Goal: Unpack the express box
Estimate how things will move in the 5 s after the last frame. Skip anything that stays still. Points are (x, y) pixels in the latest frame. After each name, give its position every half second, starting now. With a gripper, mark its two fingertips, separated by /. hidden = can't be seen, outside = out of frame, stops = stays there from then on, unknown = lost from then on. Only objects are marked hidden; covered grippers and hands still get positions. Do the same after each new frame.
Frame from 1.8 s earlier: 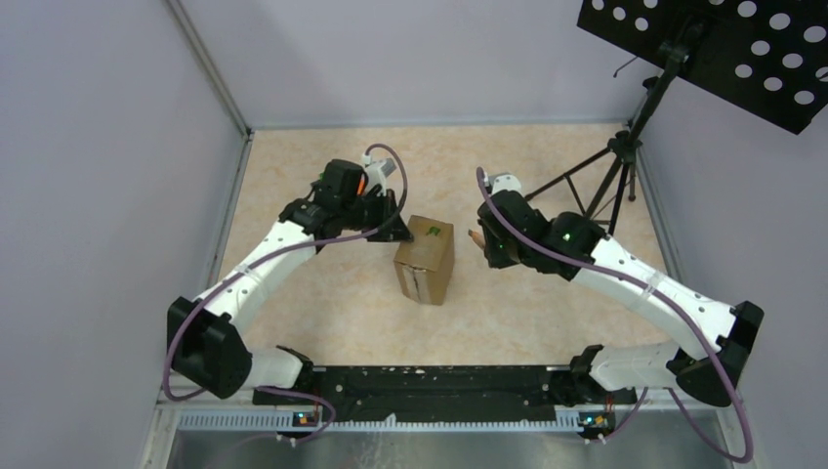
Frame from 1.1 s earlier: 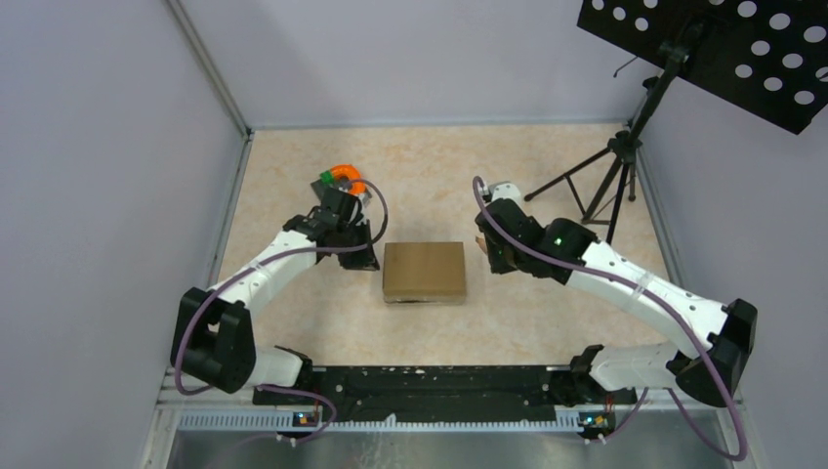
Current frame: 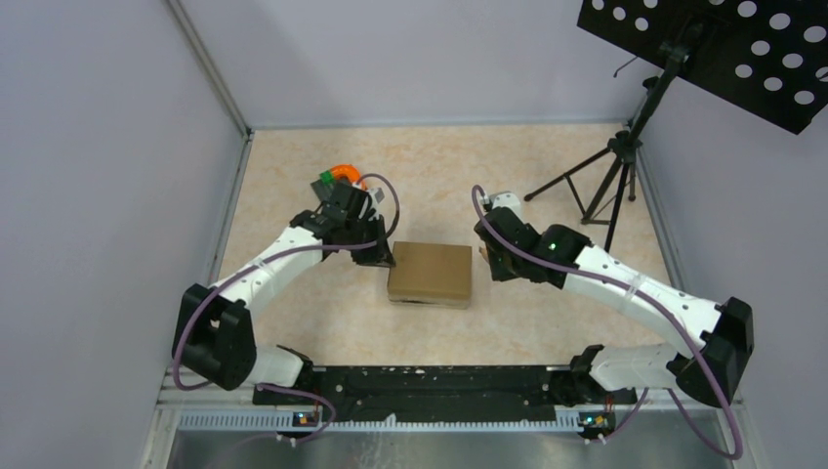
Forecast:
brown cardboard box: (430, 273) (431, 275) (431, 275) (430, 274) (429, 273) (428, 273) (428, 273) (427, 270) (423, 261) (407, 248) (395, 249)
orange and black utility knife: (498, 271) (497, 273) (502, 276) (505, 278) (504, 279) (502, 286) (499, 297) (498, 295) (494, 278) (490, 257) (492, 254)
robot's left gripper: (393, 264)/(394, 264) (392, 261)/(392, 261) (392, 261)/(392, 261) (391, 261)/(391, 261) (388, 261)/(388, 261) (388, 261)/(388, 261) (389, 262)/(389, 262) (388, 262)/(388, 262) (383, 257)/(383, 257) (374, 283)/(374, 283) (362, 287)/(365, 286)
robot's right gripper: (496, 266)/(501, 265) (495, 268)/(500, 267) (501, 272)/(506, 271) (503, 275)/(508, 273) (502, 275)/(507, 274) (499, 287)/(503, 285) (490, 296)/(494, 296) (491, 296)/(496, 296) (489, 283)/(494, 283) (486, 261)/(491, 260) (493, 253)/(498, 253)

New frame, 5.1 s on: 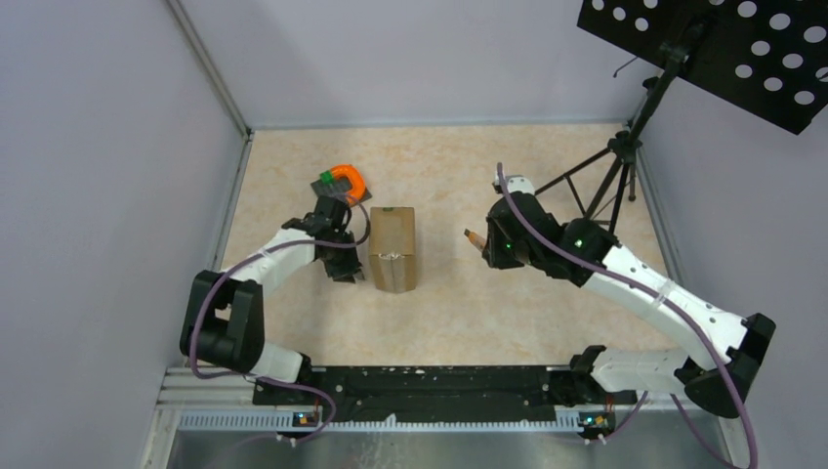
brown cardboard box: (393, 249) (398, 249) (415, 250) (432, 258) (431, 262) (427, 264) (427, 264) (429, 268) (426, 272) stops
orange and black utility knife: (490, 253) (479, 252) (470, 253) (475, 263) (489, 267) (506, 269) (494, 241) (473, 248) (461, 263) (452, 276) (446, 283)
robot's left gripper: (357, 280)/(363, 277) (347, 242)/(362, 236) (381, 241)/(394, 235) (400, 257)/(413, 251) (399, 246)/(413, 241) (391, 195)/(411, 191) (420, 213)/(443, 216) (432, 227)/(452, 231) (430, 227)/(452, 231) (420, 236)/(442, 238) (415, 240)/(435, 241)
robot's right gripper: (487, 252)/(492, 252) (476, 251)/(481, 250) (462, 252)/(466, 250) (472, 260)/(477, 259) (474, 278)/(479, 276) (499, 266)/(505, 264) (495, 233)/(501, 230) (469, 252)/(473, 248) (460, 265)/(463, 261) (447, 275)/(451, 270) (441, 280)/(445, 275)

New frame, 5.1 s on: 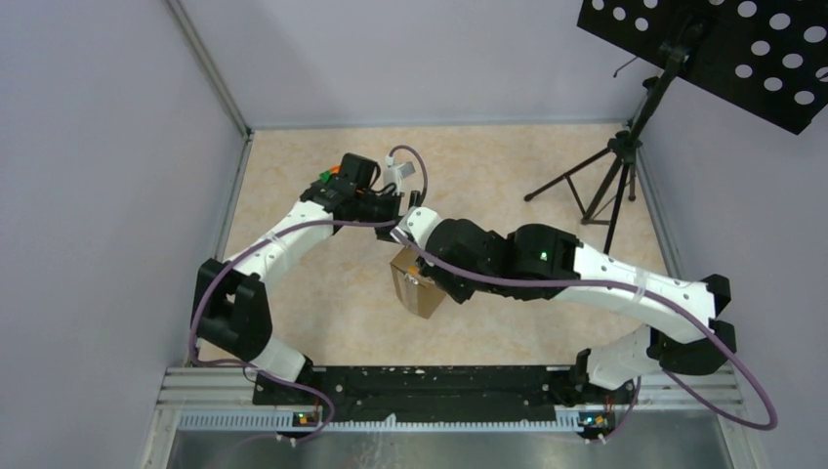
orange and black utility knife: (445, 284) (441, 284) (440, 287) (436, 288) (441, 288) (442, 288) (442, 290) (443, 291) (446, 290) (447, 293) (468, 271)
robot's right gripper: (440, 281)/(443, 276) (434, 277)/(438, 272) (435, 281)/(438, 276) (435, 284)/(438, 279) (438, 284)/(442, 279) (442, 286)/(445, 280) (442, 287)/(446, 282) (447, 292)/(450, 287) (451, 287)/(454, 283) (452, 294)/(455, 289) (451, 280)/(455, 275)

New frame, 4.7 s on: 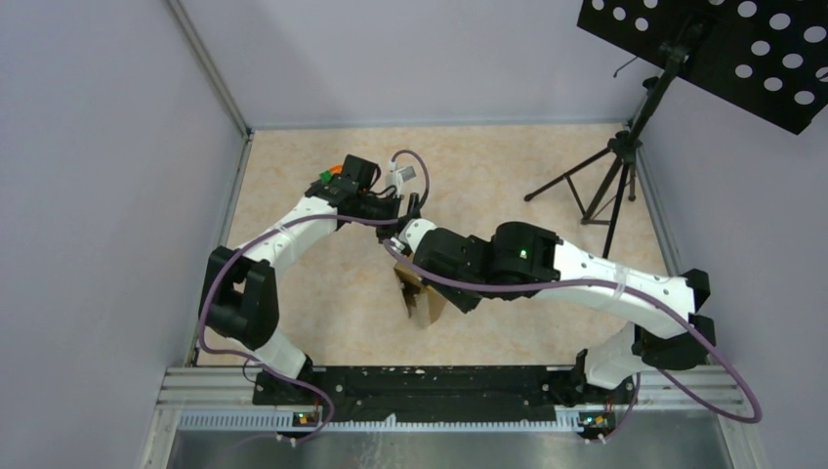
orange and black utility knife: (448, 294) (479, 260) (511, 225) (510, 243) (512, 263) (507, 275) (498, 285) stops
robot's left gripper: (415, 247)/(433, 246) (413, 244)/(433, 242) (415, 228)/(436, 228) (415, 222)/(437, 223) (408, 217)/(431, 223) (406, 227)/(430, 234) (405, 227)/(430, 234) (388, 226)/(417, 229) (372, 245)/(403, 248) (371, 250)/(402, 253) (378, 249)/(407, 252)
robot's right gripper: (454, 294)/(458, 289) (459, 259)/(464, 254) (523, 215)/(528, 215) (505, 246)/(508, 248) (508, 262)/(510, 264) (509, 272)/(518, 282) (512, 274)/(530, 287) (456, 223)/(480, 221) (440, 231)/(453, 227) (436, 224)/(444, 221) (441, 207)/(445, 206)

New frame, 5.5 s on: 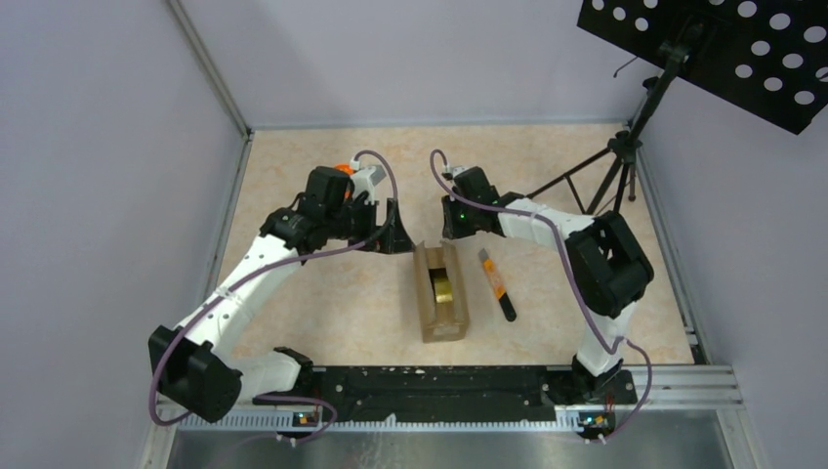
brown cardboard box: (441, 294) (441, 294) (441, 294) (440, 296) (423, 302) (413, 284) (406, 273) (410, 265) (411, 264) (409, 266) (401, 269)
yellow tape roll: (442, 293) (442, 293) (442, 293) (442, 293) (431, 300) (423, 289) (418, 276) (423, 271) (424, 271) hidden hidden
robot's left gripper: (387, 244)/(414, 247) (400, 256)/(429, 262) (402, 270)/(433, 275) (406, 268)/(419, 270) (411, 266)/(411, 266) (397, 252)/(397, 252) (397, 234)/(397, 234) (414, 231)/(414, 231) (418, 231)/(418, 231) (418, 235)/(418, 235) (416, 240)/(416, 240)
robot's right gripper: (444, 234)/(448, 233) (440, 219)/(462, 215) (453, 235)/(479, 231) (444, 265)/(471, 258) (437, 273)/(461, 265) (449, 269)/(456, 267) (450, 271)/(451, 271) (454, 259)/(458, 259) (428, 259)/(443, 258) (417, 269)/(433, 268) (415, 276)/(431, 275)

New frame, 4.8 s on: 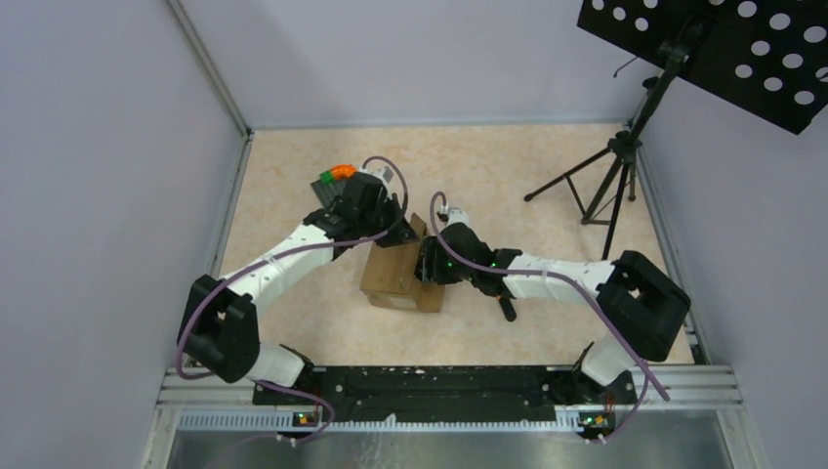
brown cardboard box: (402, 268) (399, 271) (401, 270) (394, 270) (392, 268) (413, 252) (416, 247) (416, 250) (411, 252) stops
yellow tape roll: hidden hidden hidden (417, 275) (429, 271) (465, 238) (485, 216) (489, 215) (488, 218) stops
robot's left gripper: (417, 237)/(417, 237) (417, 241)/(417, 241) (416, 241)/(416, 241) (410, 241)/(410, 241) (407, 239)/(407, 239) (409, 218)/(409, 218) (409, 213)/(409, 213) (397, 218)/(397, 218) (376, 233)/(394, 222) (359, 209)/(387, 202) (360, 210)/(389, 210)
robot's right gripper: (415, 272)/(432, 271) (411, 275)/(427, 275) (411, 271)/(425, 272) (425, 268)/(426, 268) (447, 269)/(448, 269) (488, 226)/(490, 226) (508, 213)/(510, 213) (509, 211)/(511, 212) (508, 216)/(509, 216) (494, 208)/(516, 214) (481, 191)/(506, 195)

